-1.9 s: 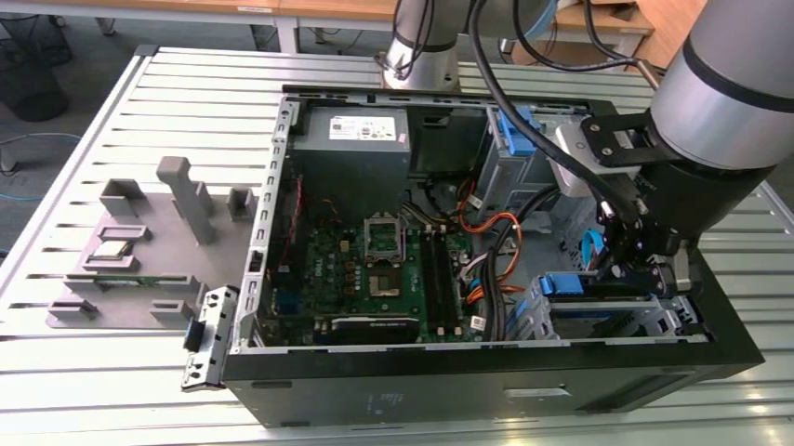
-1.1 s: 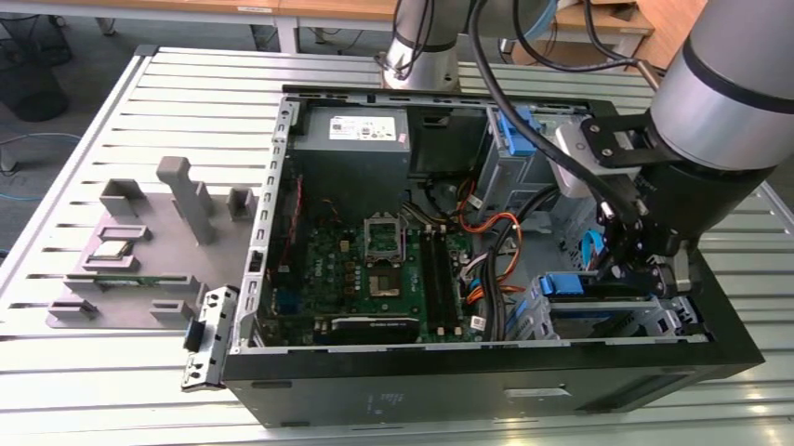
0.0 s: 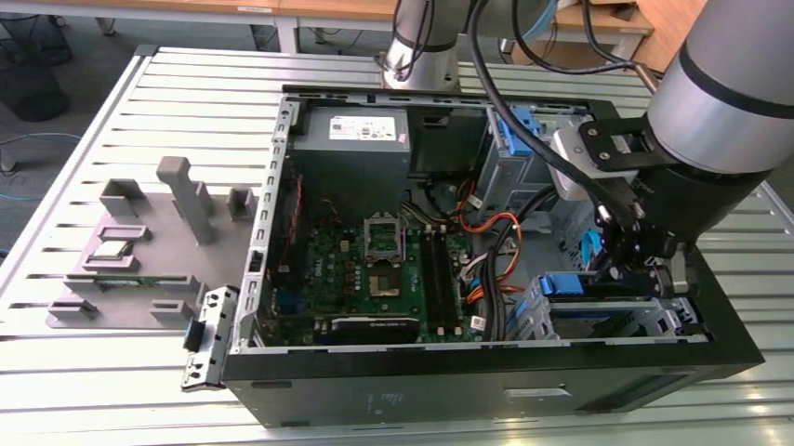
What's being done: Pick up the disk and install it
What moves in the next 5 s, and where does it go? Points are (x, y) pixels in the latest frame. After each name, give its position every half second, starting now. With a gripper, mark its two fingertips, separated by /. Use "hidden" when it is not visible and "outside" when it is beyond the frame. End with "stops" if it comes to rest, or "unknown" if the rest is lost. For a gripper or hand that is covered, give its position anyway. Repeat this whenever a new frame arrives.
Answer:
gripper: (610, 269)/(612, 275) (608, 270)/(611, 276) (607, 271)/(610, 277) (607, 272)/(610, 277) (606, 268)/(611, 281) (607, 267)/(612, 280) (611, 261)/(617, 274) (616, 256)/(622, 269) stops

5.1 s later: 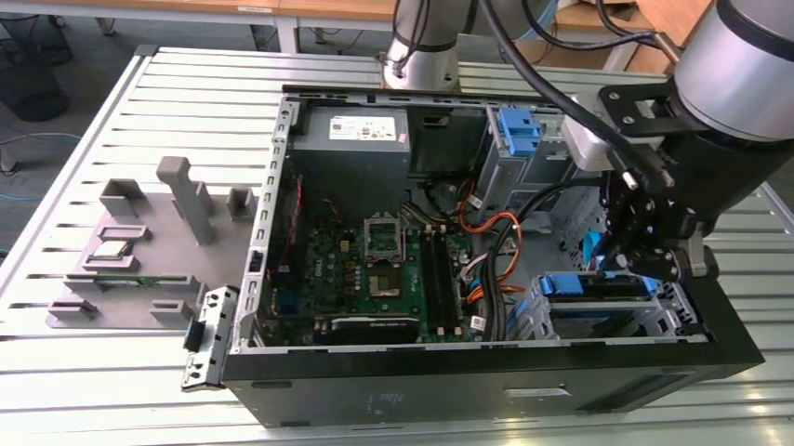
gripper: (612, 252)/(618, 265) (597, 254)/(602, 267) (595, 254)/(600, 267) (602, 254)/(607, 267) (616, 253)/(621, 266) (629, 253)/(635, 266) stops

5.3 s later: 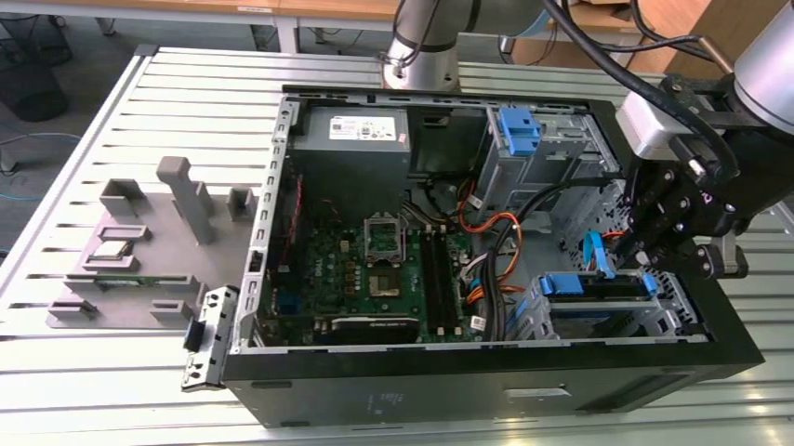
gripper: (629, 249)/(634, 262) (623, 238)/(628, 250) (618, 228)/(623, 240) (622, 225)/(627, 237) (631, 224)/(637, 236) (636, 224)/(642, 235) (638, 223)/(643, 235) (642, 223)/(648, 235) (649, 224)/(655, 235) stops

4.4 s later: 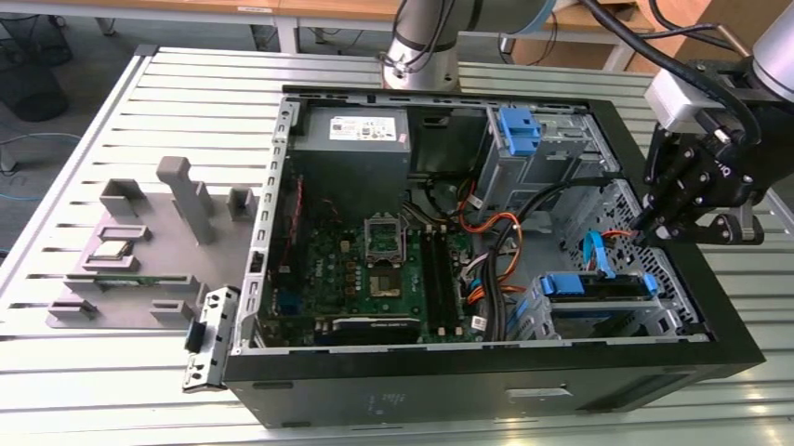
gripper: (649, 225)/(655, 237) (648, 226)/(654, 238) (648, 227)/(653, 238) (648, 227)/(653, 238) (649, 230)/(652, 235) (649, 230)/(652, 235) (649, 230)/(652, 235) (648, 233)/(650, 239) (647, 239)/(649, 244) stops

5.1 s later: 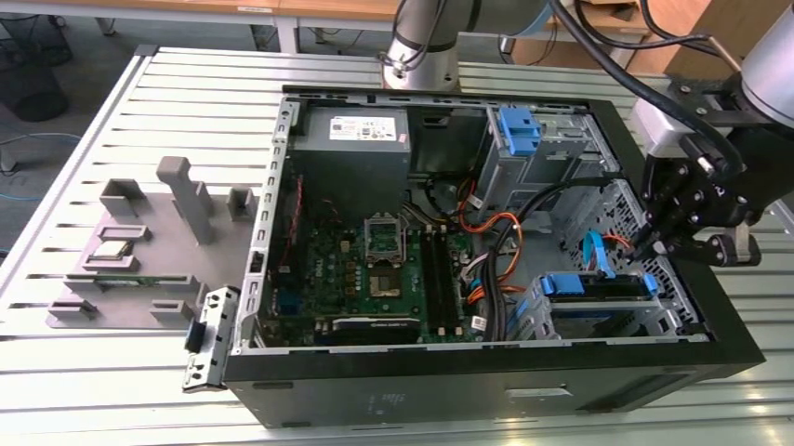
gripper: (650, 244)/(653, 250) (646, 249)/(649, 254) (647, 253)/(649, 258) (647, 257)/(649, 263) (647, 262)/(650, 268) (648, 265)/(651, 271) stops

